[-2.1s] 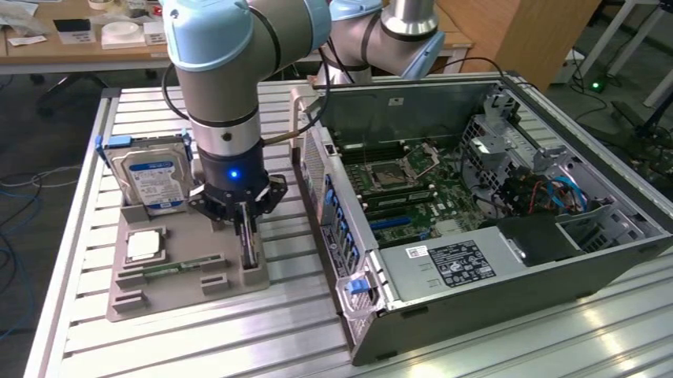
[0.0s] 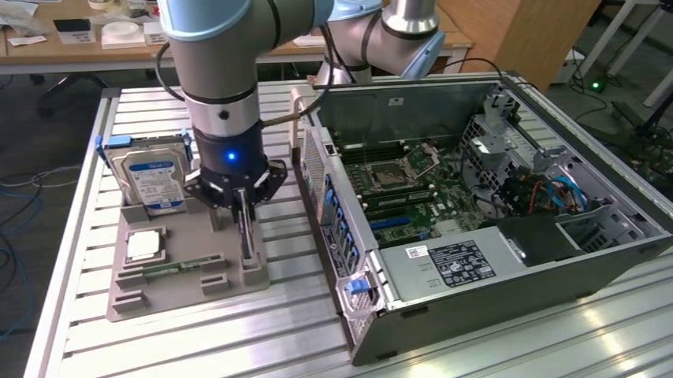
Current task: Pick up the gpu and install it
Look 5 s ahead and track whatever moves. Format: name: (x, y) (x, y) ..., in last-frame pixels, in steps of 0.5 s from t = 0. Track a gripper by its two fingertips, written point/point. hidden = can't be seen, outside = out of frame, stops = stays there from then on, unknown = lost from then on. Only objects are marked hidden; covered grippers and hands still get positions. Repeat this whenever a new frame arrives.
slim graphics card: (245, 224) (244, 218) (243, 213) (243, 207) (242, 202) (241, 198) (240, 193) (239, 189) (239, 185) stops
gripper: (250, 217)/(237, 219) (250, 212)/(237, 214) (249, 207)/(236, 209) (248, 201)/(235, 203) (247, 196)/(234, 198) (247, 191)/(234, 193) (246, 187)/(233, 189) (246, 183)/(232, 185) (246, 179)/(232, 180) stops

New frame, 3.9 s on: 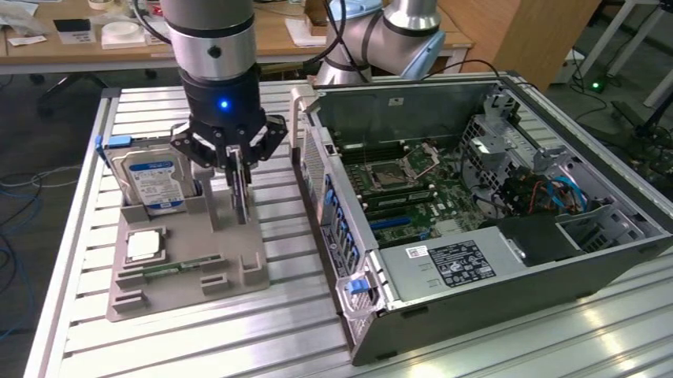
slim graphics card: (239, 186) (238, 184) (238, 182) (238, 180) (238, 178) (238, 176) (238, 174) (237, 172) (237, 170) (237, 167) (236, 164)
gripper: (246, 179)/(232, 181) (245, 176)/(231, 177) (246, 177)/(231, 179) (246, 177)/(231, 178) (245, 175)/(231, 177) (245, 174)/(231, 175) (245, 171)/(231, 173) (245, 169)/(230, 171) (245, 167)/(230, 168) stops

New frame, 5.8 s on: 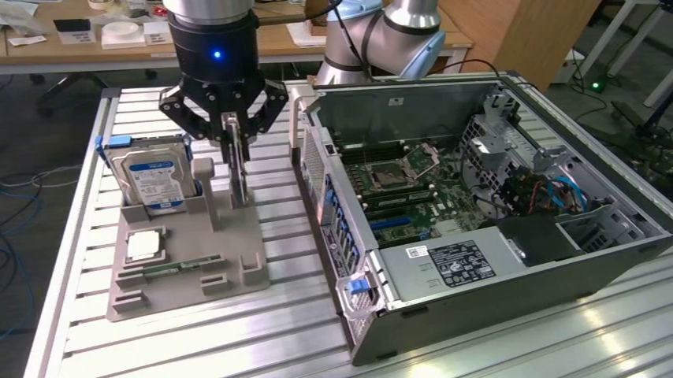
slim graphics card: (234, 158) (234, 155) (234, 152) (234, 149) (234, 146) (233, 143) (233, 139) (232, 135) (232, 131) (231, 127) (230, 122)
gripper: (243, 157)/(228, 158) (244, 157)/(228, 158) (244, 157)/(228, 159) (243, 153)/(228, 155) (243, 150)/(227, 152) (243, 147)/(227, 149) (242, 144)/(226, 145) (242, 140)/(226, 142) (242, 137)/(225, 138) (241, 133)/(225, 134) (241, 128)/(224, 129)

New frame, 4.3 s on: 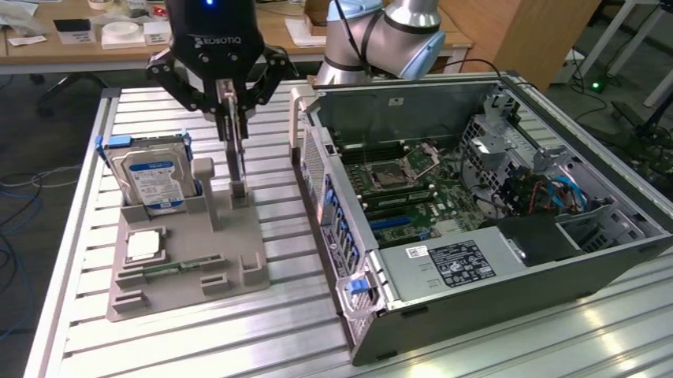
slim graphics card: (231, 129) (230, 124) (229, 119) (228, 113) (228, 110) (231, 110) (237, 109) (244, 109) (251, 108) (257, 107) (265, 107)
gripper: (241, 134)/(225, 136) (241, 130)/(224, 131) (240, 124)/(223, 126) (240, 118)/(222, 119) (240, 117)/(222, 118) (240, 116)/(223, 118) (246, 116)/(228, 117) (252, 116)/(235, 117) (258, 115)/(241, 116) (264, 115)/(247, 116) (271, 114)/(254, 115)

